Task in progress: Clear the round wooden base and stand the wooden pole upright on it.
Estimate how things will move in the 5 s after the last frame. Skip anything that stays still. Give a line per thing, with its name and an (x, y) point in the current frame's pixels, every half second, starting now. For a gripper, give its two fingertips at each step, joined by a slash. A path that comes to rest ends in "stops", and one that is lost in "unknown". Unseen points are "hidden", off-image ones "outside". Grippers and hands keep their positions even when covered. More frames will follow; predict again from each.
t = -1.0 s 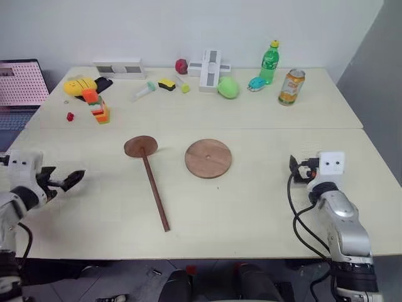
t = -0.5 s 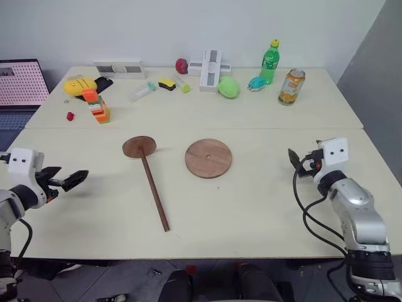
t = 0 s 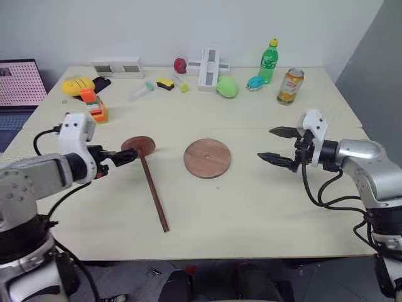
wooden pole with disc top: (149, 172) (156, 171) (155, 170) (151, 170) (151, 170) (154, 170) (156, 169) (156, 169) (155, 169) (154, 170) (155, 146)
left gripper: (138, 152)/(134, 152) (166, 131)/(160, 128) (177, 135)/(173, 136) (131, 178)/(125, 185) (125, 196)/(118, 205) (147, 177)/(143, 186) (164, 163)/(160, 174) (168, 166)/(164, 177) (170, 174)/(167, 180) (170, 181)/(168, 183) (171, 159)/(169, 161)
right gripper: (257, 154)/(269, 131) (250, 153)/(254, 128) (248, 160)/(253, 136) (242, 165)/(245, 140) (238, 171)/(238, 143) (236, 177)/(236, 145) (235, 182)/(235, 148) stops

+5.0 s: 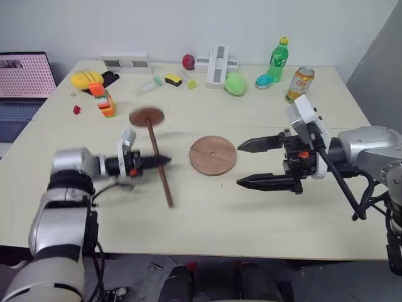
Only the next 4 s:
wooden pole with disc top: (155, 146) (170, 57) (186, 65) (198, 81) (203, 88) (203, 88) (202, 90) (201, 92) (199, 94)
left gripper: (171, 159)/(169, 161) (197, 91)/(194, 94) (209, 94)/(206, 95) (218, 110)/(215, 109) (221, 117)/(218, 114) (221, 117)/(217, 114) (220, 118)/(216, 115) (218, 121)/(215, 118) (217, 123)/(214, 120)
right gripper: (236, 182)/(237, 148) (230, 173)/(234, 141) (219, 173)/(233, 145) (216, 172)/(234, 150) (216, 173)/(236, 153) (219, 173)/(239, 153) stops

